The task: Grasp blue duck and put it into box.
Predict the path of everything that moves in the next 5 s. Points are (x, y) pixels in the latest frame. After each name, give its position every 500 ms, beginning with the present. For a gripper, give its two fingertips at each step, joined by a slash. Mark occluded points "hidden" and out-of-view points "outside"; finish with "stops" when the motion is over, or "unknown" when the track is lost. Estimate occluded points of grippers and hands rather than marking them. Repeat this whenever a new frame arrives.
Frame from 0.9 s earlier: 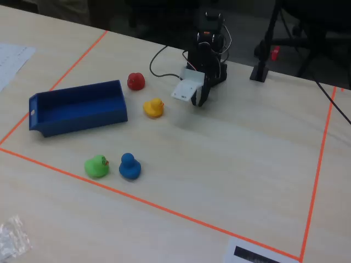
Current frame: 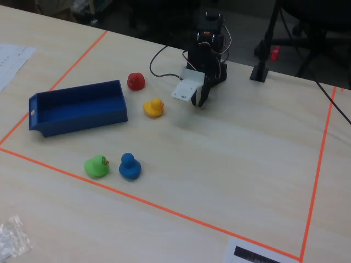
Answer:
blue rubber duck: (130, 167) (130, 167) (130, 167) (130, 167) (130, 167) (130, 167) (130, 167) (130, 166) (122, 155) (89, 99) (88, 100)
black robot gripper: (195, 105)/(200, 106) (194, 105)/(202, 107) (194, 105)/(205, 108) (187, 103)/(204, 107) (157, 98)/(186, 104) (122, 123)/(151, 133) (107, 145)/(135, 156) (112, 155)/(137, 165) (108, 150)/(126, 160) (79, 95)/(85, 102) (77, 87)/(82, 99)

